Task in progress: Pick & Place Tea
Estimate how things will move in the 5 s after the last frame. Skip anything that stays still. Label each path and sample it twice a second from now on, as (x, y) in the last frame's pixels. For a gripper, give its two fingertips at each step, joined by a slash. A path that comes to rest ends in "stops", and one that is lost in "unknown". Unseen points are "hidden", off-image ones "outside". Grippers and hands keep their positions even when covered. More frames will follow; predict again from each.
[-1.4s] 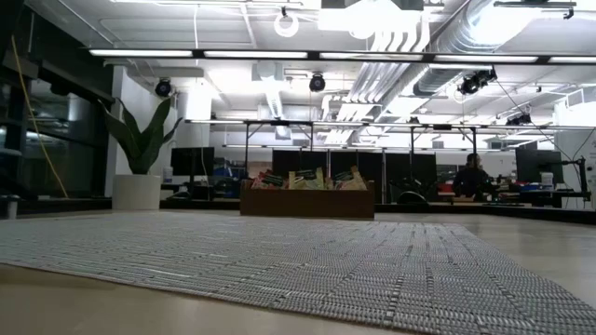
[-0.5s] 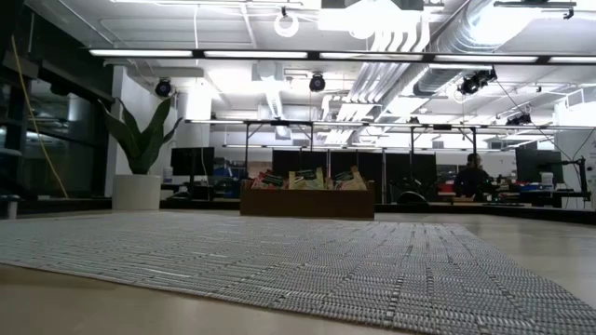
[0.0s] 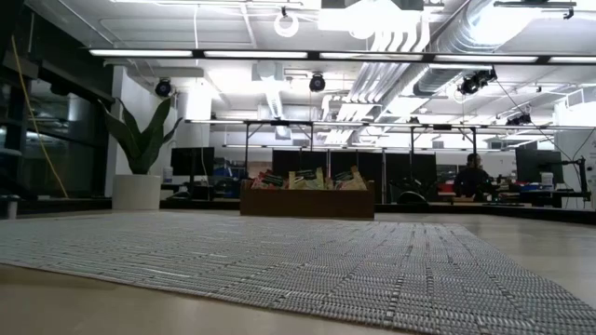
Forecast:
orange tea packet: hidden hidden hidden hidden hidden hidden hidden (381, 3) (387, 17) (377, 60) (353, 145)
robot's left gripper: outside outside outside outside outside outside outside (312, 5)/outside (240, 13)/(247, 5) (201, 45)/(206, 30) (195, 61)/(200, 47)
robot's right gripper: outside outside outside outside outside outside outside outside (390, 3)/(390, 3) (381, 46)/(381, 46) (355, 130)/(355, 130)

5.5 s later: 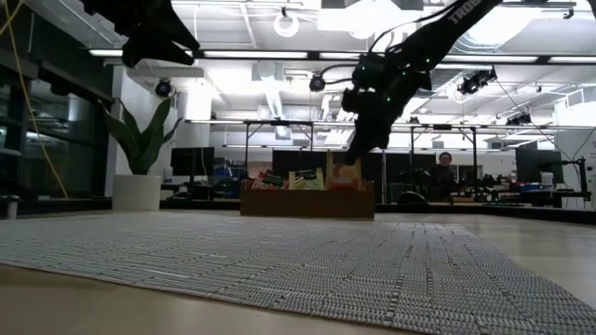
orange tea packet: (344, 170) (349, 174) (347, 190) stops
robot's left gripper: (194, 62)/(200, 48) (194, 62)/(200, 48) (195, 61)/(201, 47) (195, 61)/(201, 47) (176, 43)/(179, 28) (147, 54)/(146, 35) (149, 55)/(146, 35) (163, 75)/(158, 54) (163, 87)/(162, 68) (162, 89)/(163, 73) (161, 91)/(163, 77)
robot's right gripper: (345, 158)/(345, 158) (351, 167)/(351, 167) (350, 183)/(350, 183) (349, 176)/(349, 178) (347, 126)/(349, 136) outside outside outside/(423, 6) (459, 5)/(456, 11) outside (469, 28)/(469, 28)

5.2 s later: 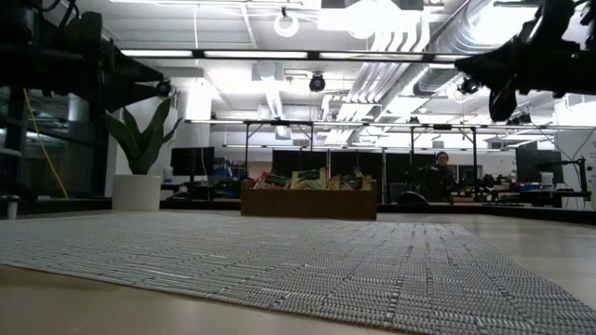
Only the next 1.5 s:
robot's right gripper: (457, 60)/(457, 60) (452, 90)/(452, 90) stops

